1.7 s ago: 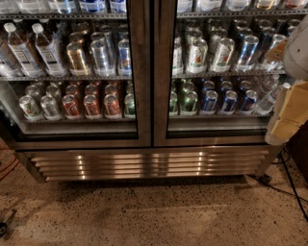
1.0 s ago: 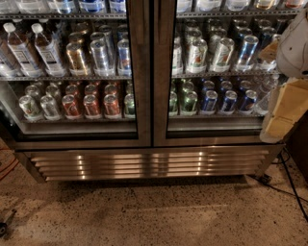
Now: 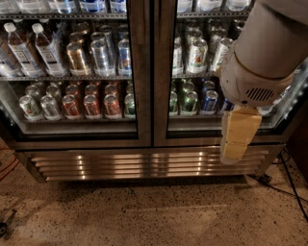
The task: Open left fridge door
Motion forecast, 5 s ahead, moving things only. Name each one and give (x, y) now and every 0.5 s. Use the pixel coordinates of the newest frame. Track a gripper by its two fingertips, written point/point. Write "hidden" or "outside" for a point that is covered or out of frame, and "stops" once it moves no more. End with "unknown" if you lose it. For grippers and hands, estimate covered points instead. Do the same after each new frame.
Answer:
robot gripper: (216, 73)/(228, 161) (224, 76)/(240, 157) (222, 80)/(246, 156) (219, 80)/(244, 155) (201, 84)/(227, 162) (183, 88)/(212, 170) (186, 89)/(219, 170) (188, 89)/(226, 168) (183, 89)/(227, 165) (188, 89)/(225, 165) (192, 89)/(224, 166)

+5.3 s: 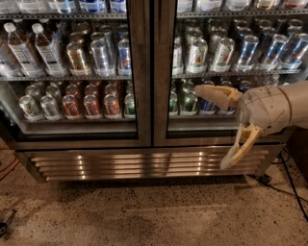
steel-framed glass fridge door: (76, 74) (76, 74) (76, 74) (76, 74) (76, 74) (76, 74) (76, 74) (76, 74) (76, 75) (83, 80) (86, 86)
robot gripper: (195, 89)/(223, 166) (192, 95)/(224, 160) (190, 96)/(223, 158) (187, 89)/(222, 154) (183, 72)/(223, 150) (182, 72)/(219, 150) (167, 77)/(196, 153) (151, 73)/(174, 151) (151, 49)/(173, 135) stops

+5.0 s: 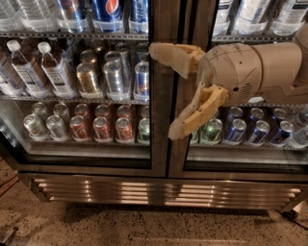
steel-framed glass fridge door: (86, 86) (83, 93) (67, 99) (67, 99) (67, 99) (67, 99) (67, 99) (70, 98) (78, 96) (83, 94) (83, 94)
robot gripper: (151, 49)/(172, 135) (150, 50)/(172, 135) (151, 49)/(172, 135) (142, 50)/(158, 133) (134, 51)/(145, 131) (131, 51)/(136, 130) (128, 46)/(129, 121) (126, 43)/(122, 111) (134, 47)/(123, 111) (139, 49)/(120, 106) (139, 49)/(109, 89)

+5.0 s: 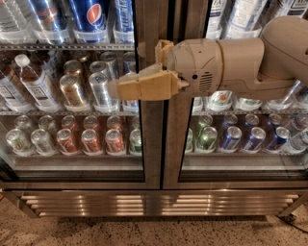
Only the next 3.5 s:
steel-framed glass fridge door: (83, 94) (83, 94) (83, 94) (81, 93) (78, 91) (72, 93) (62, 105) (51, 117)
robot gripper: (139, 49)/(109, 89) (139, 49)/(113, 76) (139, 49)/(115, 71) (119, 56)/(109, 74) (111, 61)/(109, 74) (113, 61)/(108, 75) (110, 65)/(107, 75) (108, 70)/(107, 76)

